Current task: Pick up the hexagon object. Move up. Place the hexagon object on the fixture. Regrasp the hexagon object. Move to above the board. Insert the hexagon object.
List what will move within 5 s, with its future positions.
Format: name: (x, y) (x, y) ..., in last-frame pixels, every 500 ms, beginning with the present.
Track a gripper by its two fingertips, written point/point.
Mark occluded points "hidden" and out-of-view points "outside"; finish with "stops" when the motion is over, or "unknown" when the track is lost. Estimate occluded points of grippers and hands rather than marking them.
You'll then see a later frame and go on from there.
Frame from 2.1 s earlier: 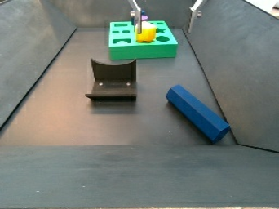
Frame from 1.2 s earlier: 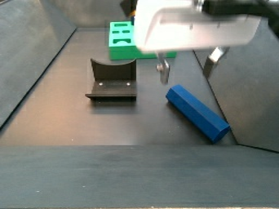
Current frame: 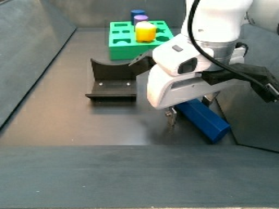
blue hexagonal peg: (197, 113) (197, 114) (197, 112) (197, 109) (202, 94) (209, 77) (212, 57) (202, 33) (176, 19) (150, 14) (133, 14)
gripper: (173, 121)/(201, 111) (181, 118)/(194, 114) (180, 118)/(193, 114) (181, 116)/(194, 112) (185, 103)/(198, 98) (187, 88)/(201, 84) (194, 65)/(210, 61) (186, 40)/(203, 39) (159, 27)/(177, 28) (138, 21)/(155, 23) (123, 21)/(140, 23)

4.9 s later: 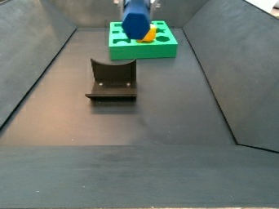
blue hexagonal peg: (137, 12) (120, 19) (111, 21) (112, 28) (112, 46) (112, 64) stops
gripper: (127, 20)/(143, 21) (111, 21)/(128, 22) (102, 19)/(119, 20) (104, 22)/(120, 23) (105, 53)/(120, 53) (105, 64)/(119, 63) (99, 64)/(125, 64) (92, 48)/(125, 48) (88, 24)/(125, 24) outside outside

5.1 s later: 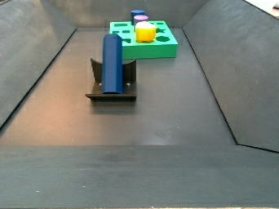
blue hexagonal peg: (112, 64) (112, 64) (112, 64) (112, 64) (112, 64) (112, 64) (112, 64) (112, 64) (110, 50) (107, 33) (102, 14)
gripper: outside outside outside outside outside outside (95, 22)/(129, 19) (97, 45)/(128, 43) (106, 50)/(120, 50) (101, 25)/(117, 25) outside

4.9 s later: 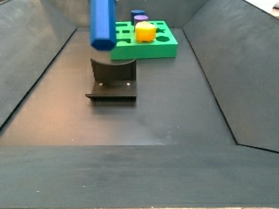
blue hexagonal peg: (103, 17) (97, 2) (123, 0) hidden hidden hidden hidden (169, 2) (169, 7) (167, 14) (166, 18)
gripper: (96, 4)/(113, 5) outside outside outside outside outside outside outside outside (160, 2)/(171, 3) (165, 1)/(175, 1)

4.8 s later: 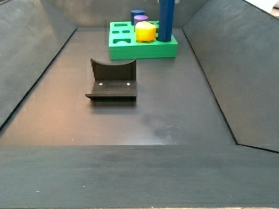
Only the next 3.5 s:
blue hexagonal peg: (166, 18) (167, 17) (165, 18) (168, 20) (167, 20) (165, 20) (164, 20) (159, 30)
green board with pegs: (143, 40) (143, 40) (142, 40) (144, 41) (144, 41) (141, 41) (140, 41) (136, 41)
gripper: (162, 1)/(173, 2) (164, 0)/(174, 1) (162, 1)/(172, 3) (164, 3)/(175, 4) (161, 3)/(173, 4) (162, 4)/(172, 6) (160, 6)/(170, 7) (154, 20)/(164, 21)

